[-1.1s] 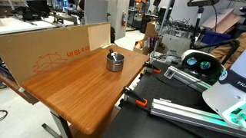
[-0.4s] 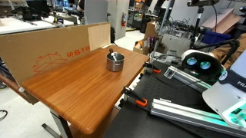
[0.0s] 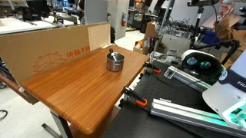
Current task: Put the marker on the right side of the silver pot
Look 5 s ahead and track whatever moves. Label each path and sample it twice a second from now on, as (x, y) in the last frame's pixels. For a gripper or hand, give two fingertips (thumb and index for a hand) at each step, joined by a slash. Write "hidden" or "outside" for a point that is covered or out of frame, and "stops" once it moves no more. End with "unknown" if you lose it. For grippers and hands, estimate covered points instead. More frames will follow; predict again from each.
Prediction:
black and white marker: (115, 57) (115, 57) (115, 57) (115, 57) (115, 57) (115, 57) (115, 57) (115, 57) (116, 57) (115, 56) (112, 50)
human hand: (223, 4)/(227, 5) outside (228, 1)/(233, 2) (222, 4)/(226, 6) (213, 8)/(218, 10) (209, 9)/(214, 12) (207, 12)/(212, 15) (206, 14)/(211, 17) (205, 14)/(210, 17) (207, 10)/(212, 12) (211, 5)/(213, 8)
gripper: (156, 10)/(147, 6) (156, 10)/(147, 6) (154, 18)/(145, 15) (145, 35)/(134, 35) (136, 42)/(124, 43) (125, 46)/(111, 46) (121, 51)/(107, 51) (118, 53)/(109, 53) (115, 53)/(113, 53) (115, 52)/(112, 52) (110, 44)/(107, 43)

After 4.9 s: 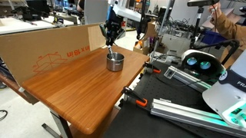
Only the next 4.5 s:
black and white marker: (111, 51) (117, 40) (128, 41) (130, 51) (129, 57) stops
human hand: (211, 5)/(214, 7) (208, 7)/(207, 11) (204, 15)/(201, 19) (199, 23)/(194, 26) (196, 28)/(191, 31) (197, 28)/(191, 30) (200, 22)/(197, 25) (204, 15)/(206, 18) outside outside
gripper: (110, 45)/(108, 45) (115, 31)/(112, 30) (129, 34)/(127, 34) (129, 45)/(127, 45) (127, 54)/(125, 54) (128, 55)/(124, 55) (130, 52)/(120, 52) (126, 44)/(114, 44) (124, 35)/(112, 33) (124, 36)/(112, 34)

